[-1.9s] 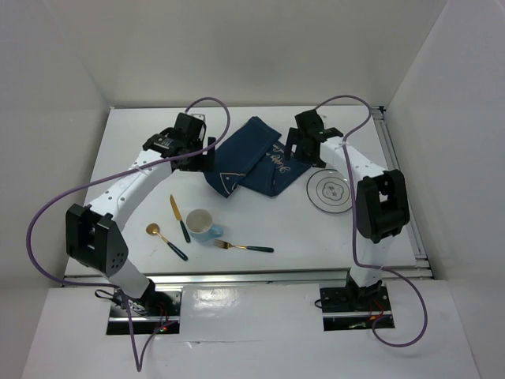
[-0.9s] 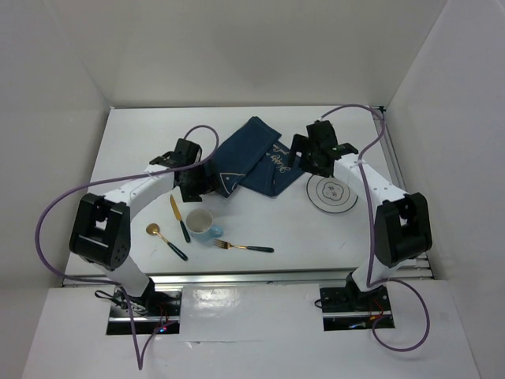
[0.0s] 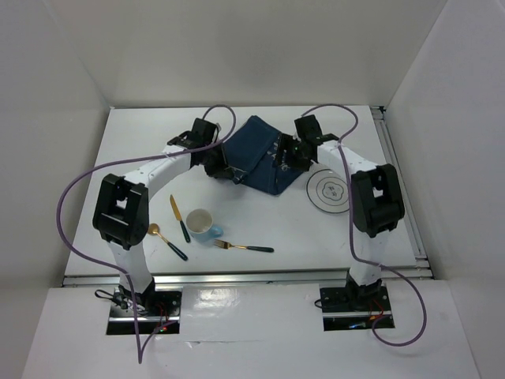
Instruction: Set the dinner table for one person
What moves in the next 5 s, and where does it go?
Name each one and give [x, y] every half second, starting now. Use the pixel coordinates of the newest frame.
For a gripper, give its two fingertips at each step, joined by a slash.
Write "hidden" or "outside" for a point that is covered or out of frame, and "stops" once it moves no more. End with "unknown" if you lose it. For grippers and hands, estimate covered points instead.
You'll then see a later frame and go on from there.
navy placemat with fish print: [259, 156] [259, 156] [259, 156] [260, 155] [259, 154] [257, 155] [250, 125] [243, 130] [243, 143] [239, 98] [254, 144]
robot's left gripper: [232, 174]/[232, 174] [228, 160]/[228, 160] [229, 160]/[229, 160] [226, 159]/[226, 159] [223, 158]/[223, 158] [220, 155]/[220, 155] [188, 111]/[188, 111] [160, 101]/[160, 101] [163, 101]/[163, 101] [169, 78]/[169, 78] [170, 161]/[172, 139]
robot's right gripper: [274, 165]/[291, 169] [268, 160]/[281, 162] [267, 164]/[276, 165] [265, 159]/[283, 159] [263, 161]/[278, 158] [268, 161]/[268, 161] [289, 104]/[289, 104] [302, 81]/[302, 81] [291, 93]/[291, 93] [290, 62]/[290, 62] [283, 149]/[305, 147]

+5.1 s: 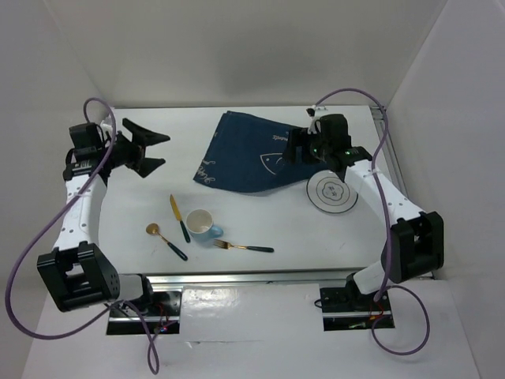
navy placemat with fish print: [256, 152] [259, 155] [260, 157] [237, 169] [240, 172] [249, 172] [252, 173] stops
robot's left gripper: [165, 159]/[169, 138] [201, 162]/[209, 158] [209, 175]/[211, 174] [177, 194]/[180, 193] [192, 198]/[194, 197] [197, 200]/[199, 199] [197, 202]/[198, 201] [190, 201]/[197, 199] [189, 186]/[199, 184] [188, 180]/[204, 176] [189, 181]/[205, 177]
robot's right gripper: [284, 155]/[306, 152] [290, 149]/[290, 149] [288, 167]/[288, 167] [284, 180]/[284, 180] [284, 180]/[284, 180] [303, 177]/[303, 177] [305, 180]/[305, 180] [303, 177]/[313, 180] [346, 174]/[361, 188] [337, 207]/[346, 226] [339, 205]/[342, 217]

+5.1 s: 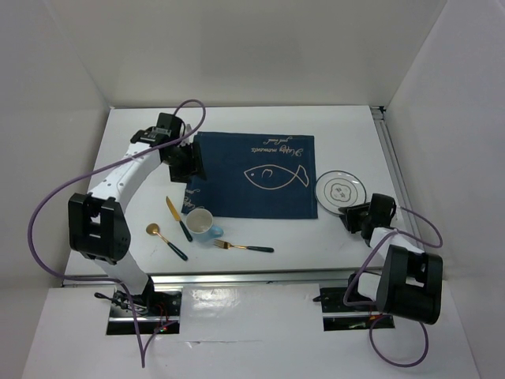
white plate: [341, 193] [348, 174] [308, 156] [261, 162] [250, 171] stops
light blue mug: [203, 225] [203, 225] [203, 225] [203, 225] [203, 225] [203, 225] [203, 225] [203, 226] [222, 192] [274, 137] [296, 138]
robot's left gripper: [191, 182]/[206, 178] [192, 176]/[207, 172] [191, 171]/[206, 167] [184, 169]/[200, 165] [182, 170]/[198, 166] [154, 167]/[171, 158] [137, 186]/[155, 174] [139, 187]/[156, 175] [141, 184]/[158, 174] [147, 194]/[166, 182] [150, 207]/[169, 196]
robot's right gripper: [341, 208]/[342, 216] [354, 194]/[354, 194] [322, 166]/[322, 166] [272, 171]/[272, 171] [262, 170]/[276, 183] [237, 163]/[259, 165] [200, 215]/[216, 205] [204, 220]/[210, 215] [207, 187]/[209, 186] [301, 126]/[304, 127] [308, 138]/[310, 138]

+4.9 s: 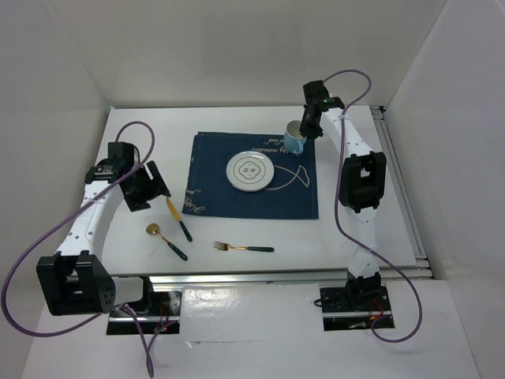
gold spoon with dark handle: [166, 242] [166, 242] [166, 242] [166, 242] [166, 242] [160, 233] [166, 197] [232, 190] [281, 186] [293, 190] [294, 193]
robot's left gripper: [149, 205]/[169, 194] [149, 209]/[169, 198] [145, 217]/[166, 204] [157, 246]/[171, 230] [165, 253]/[177, 240] [162, 237]/[165, 234] [168, 204]/[172, 202] [219, 197]/[224, 197] [281, 195]/[285, 196] [292, 196]/[295, 195] [287, 198]/[300, 196]
robot's right gripper: [306, 137]/[308, 137] [310, 141]/[312, 142] [296, 128]/[317, 135] [286, 107]/[311, 114] [285, 133]/[309, 139] [288, 131]/[313, 136] [291, 137]/[315, 142] [301, 138]/[326, 144] [333, 139]/[358, 150] [334, 152]/[358, 162] [336, 155]/[361, 166]

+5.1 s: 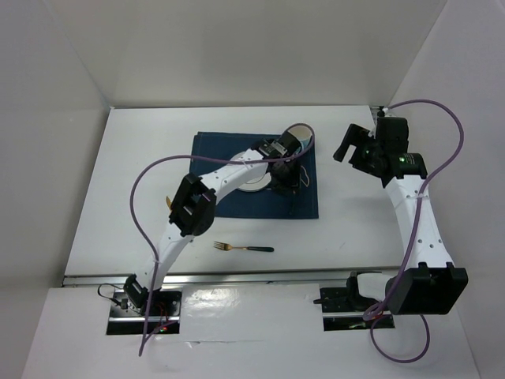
gold fork with dark handle: [244, 248] [244, 248] [244, 248] [240, 240] [226, 211] [214, 178] [211, 174] [209, 173] [209, 173] [209, 173] hidden
gold knife with dark handle: [179, 219] [179, 219] [179, 219] [179, 219] [179, 219] [179, 219] [179, 219] [179, 219] [179, 219] [178, 213] [240, 180]
robot's left gripper: [286, 196]/[300, 194] [235, 158]/[253, 156] [178, 158]/[198, 152] [172, 159]/[191, 153] [165, 149]/[185, 141] [160, 167]/[181, 159] [161, 196]/[181, 187] [165, 234]/[183, 224] [179, 235]/[191, 229] [183, 226]/[183, 226] [266, 196]/[266, 196]
robot's right gripper: [336, 155]/[361, 166] [283, 206]/[305, 204] [252, 256]/[267, 243] [256, 250]/[258, 247] [227, 215]/[229, 214] [216, 188]/[219, 188] [202, 183]/[213, 186] [201, 169]/[219, 173] [240, 150]/[260, 155] [262, 154]/[283, 159] [308, 151]/[330, 160]

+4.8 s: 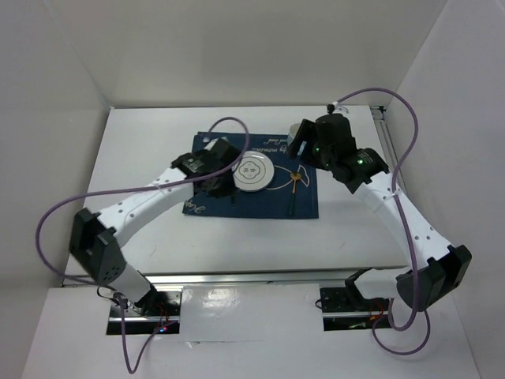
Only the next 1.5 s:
gold knife with dark handle: [226, 178] [262, 183] [285, 187] [286, 188]
robot's left gripper: [233, 194]/[233, 194] [282, 199]/[282, 199] [282, 200]/[293, 200] [270, 170]/[288, 171]
robot's right gripper: [288, 149]/[310, 156] [334, 154]/[358, 166] [340, 161]/[368, 174] [339, 160]/[367, 174]

